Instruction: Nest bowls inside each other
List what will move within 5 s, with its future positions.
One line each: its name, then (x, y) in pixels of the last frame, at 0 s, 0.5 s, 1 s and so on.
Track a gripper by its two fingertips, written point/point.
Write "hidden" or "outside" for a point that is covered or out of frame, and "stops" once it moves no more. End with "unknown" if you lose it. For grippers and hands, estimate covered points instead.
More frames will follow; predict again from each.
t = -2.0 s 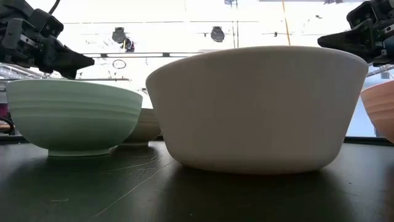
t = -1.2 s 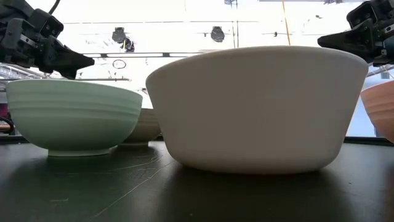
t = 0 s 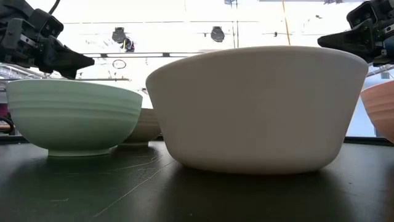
right gripper: (318, 40)/(319, 44) (318, 40)/(319, 44) (318, 40)/(319, 44) (318, 40)/(319, 44) (318, 40)/(319, 44) (318, 40)/(319, 44) (318, 40)/(319, 44) (318, 40)/(319, 44) (318, 40)/(319, 44) (318, 37)/(319, 42) (319, 29)/(319, 33)

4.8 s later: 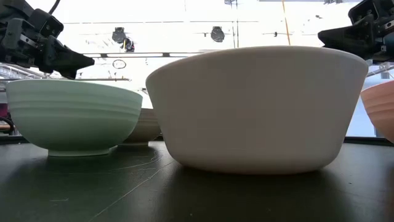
left gripper: (94, 60)/(94, 64) (94, 59)/(94, 64) (94, 29)/(95, 33) (112, 32)/(112, 36) (123, 29)/(123, 33) (121, 26)/(120, 30) (121, 30)/(119, 38) (121, 30)/(113, 37) (119, 20)/(115, 29) (118, 20)/(115, 30) (118, 22)/(114, 33)
right gripper: (318, 33)/(319, 38) (319, 23)/(319, 27) (311, 25)/(311, 28) (295, 41)/(295, 44) (290, 39)/(290, 43) (290, 27)/(290, 31) (291, 27)/(288, 35) (297, 55)/(293, 63) (296, 61)/(293, 69) (301, 82)/(295, 88) (310, 101)/(301, 105)

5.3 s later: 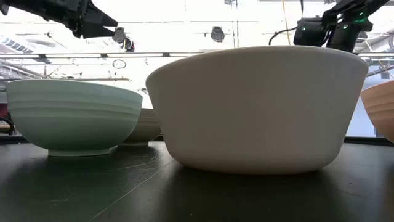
off-white ribbed bowl: hidden hidden hidden hidden hidden (269, 45) (291, 29) (283, 26) (249, 26) (223, 44) (207, 54)
right gripper: (316, 110)/(306, 113) (316, 121)/(306, 123) (311, 123)/(306, 124) (305, 121)/(303, 122) (290, 98)/(287, 99) (275, 58)/(273, 60) (292, 42)/(290, 44) (282, 38)/(280, 41) (249, 38)/(247, 41) (228, 54)/(226, 56) (214, 71)/(213, 72)

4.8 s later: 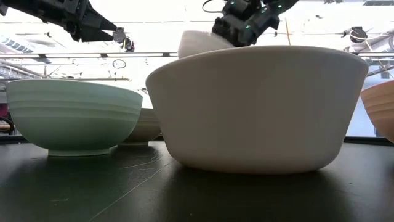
left gripper: (117, 28)/(114, 38) (117, 28)/(114, 38) (117, 28)/(114, 38) (117, 29)/(114, 39) (116, 29)/(114, 39) (116, 29)/(114, 39) (116, 29)/(114, 40) (112, 25)/(111, 35) (102, 13)/(105, 24) (99, 7)/(103, 20) (100, 6)/(102, 22)
right gripper: (215, 64)/(214, 66) (212, 80)/(211, 82) (215, 94)/(214, 96) (222, 106)/(220, 108) (229, 113)/(227, 114) (235, 116)/(231, 117) (233, 113)/(227, 116) (234, 92)/(229, 97) (253, 49)/(249, 59) (278, 33)/(276, 44) (309, 35)/(307, 46)

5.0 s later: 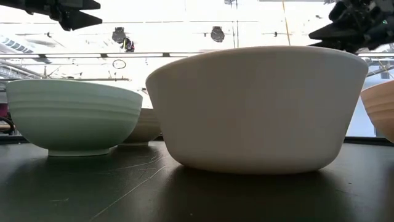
left gripper: (100, 6)/(102, 22) (101, 6)/(102, 21) (109, 17)/(108, 30) (114, 25)/(108, 39) (128, 76)/(117, 82) (125, 103)/(113, 106) (120, 107)/(108, 109) (121, 114)/(110, 116) (122, 122)/(111, 122) (126, 122)/(114, 122) (129, 119)/(118, 120)
right gripper: (309, 35)/(307, 46) (313, 45)/(311, 57) (313, 47)/(312, 59) (318, 52)/(317, 64) (311, 49)/(311, 60) (311, 49)/(311, 60) (308, 47)/(308, 59) stops

